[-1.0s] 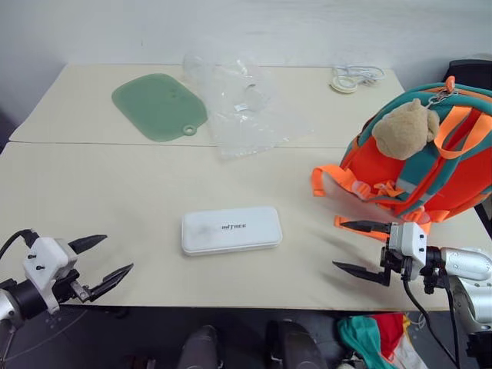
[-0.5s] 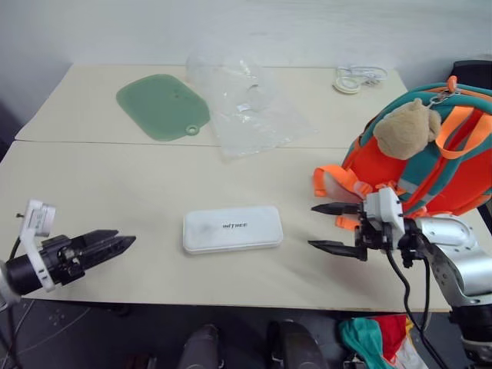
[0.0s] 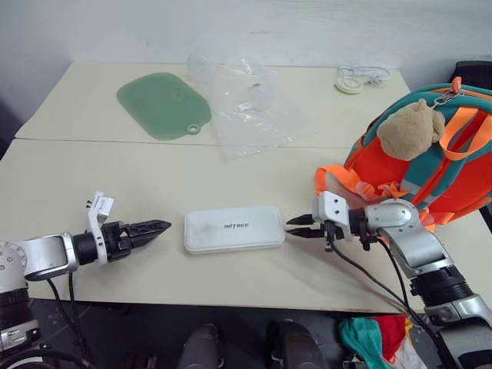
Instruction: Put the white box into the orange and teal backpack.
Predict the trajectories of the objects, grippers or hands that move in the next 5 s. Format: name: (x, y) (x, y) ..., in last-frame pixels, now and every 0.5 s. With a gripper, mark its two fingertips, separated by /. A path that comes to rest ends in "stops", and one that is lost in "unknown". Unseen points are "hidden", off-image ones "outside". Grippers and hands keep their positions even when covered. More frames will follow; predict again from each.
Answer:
white box: (233, 229) (233, 229) (235, 228) (217, 218) (199, 208) (175, 201) (144, 187) (131, 172) (169, 175) (214, 171) (298, 150)
orange and teal backpack: (429, 154) (429, 154) (429, 154) (429, 154) (429, 154) (392, 158) (346, 162) (307, 167) (313, 169) (319, 171) (321, 173)
tan plush bear keychain: (407, 130) (407, 130) (407, 130) (407, 130) (407, 130) (366, 142) (314, 157) (274, 171) stops
left gripper: (171, 224)/(166, 226) (199, 214)/(189, 224) (221, 223)/(214, 231) (205, 220)/(199, 220) (188, 218)/(183, 209) (164, 209)/(159, 203) (135, 195)/(131, 192) (122, 181)/(118, 181) (159, 185)/(153, 178) (198, 181)/(192, 170) (283, 161)/(281, 148)
right gripper: (285, 231)/(286, 223) (281, 229)/(282, 227) (282, 227)/(283, 224) (354, 223)/(375, 214) (427, 219)/(467, 204) (386, 201)/(417, 188) (340, 206)/(359, 195) (304, 210)/(314, 200) (299, 215)/(309, 204) (293, 219)/(304, 208) (296, 229)/(307, 217)

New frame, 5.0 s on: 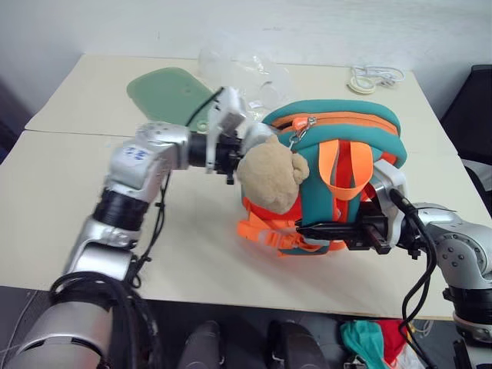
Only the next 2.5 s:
orange and teal backpack: (321, 173) (313, 175) (321, 173) (321, 173) (311, 171) (311, 167)
tan plush bear keychain: (271, 175) (268, 181) (283, 179) (287, 179) (204, 158) (224, 203)
left gripper: (283, 161)/(281, 148) (241, 168)/(241, 130) (275, 193)/(273, 144) (279, 186)/(271, 165) (193, 158)/(188, 146) (218, 205)/(214, 195)
right gripper: (296, 229)/(307, 217) (292, 227)/(303, 215) (292, 218)/(303, 208) (289, 214)/(300, 204) (287, 210)/(298, 200) (288, 202)/(299, 193)

